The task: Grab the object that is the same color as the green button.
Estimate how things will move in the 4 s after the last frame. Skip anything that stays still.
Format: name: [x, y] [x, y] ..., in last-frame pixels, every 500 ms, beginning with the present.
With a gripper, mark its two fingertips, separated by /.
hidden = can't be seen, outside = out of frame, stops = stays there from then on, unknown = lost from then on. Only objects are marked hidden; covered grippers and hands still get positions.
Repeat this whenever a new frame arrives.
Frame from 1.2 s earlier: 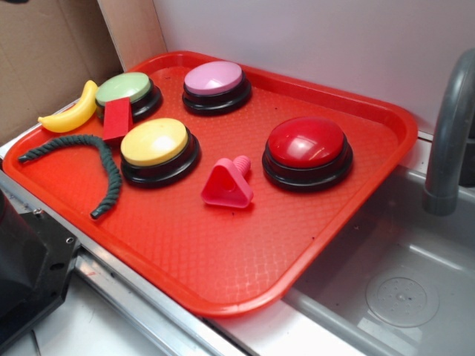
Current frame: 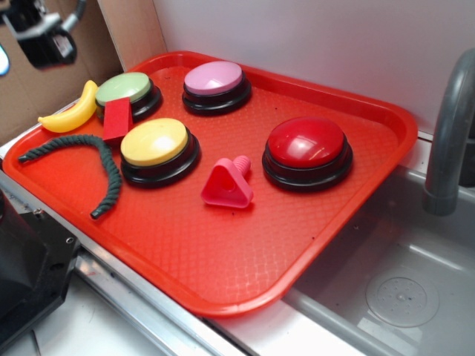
dark green rope: [86, 160] [86, 160] [86, 160] [86, 159] [87, 157] [86, 158] [84, 159] [87, 156] [93, 151]
red block: [117, 121] [117, 121] [117, 121] [117, 120] [116, 118] [113, 117] [110, 116] stops
robot's right gripper: [7, 73]/[61, 65] [17, 117]/[75, 105] [37, 131]/[93, 119] [51, 145]/[105, 134] [72, 152]/[122, 140] [89, 150]/[135, 136] [97, 148]/[122, 140] [97, 148]/[112, 144] [96, 100]/[110, 99]

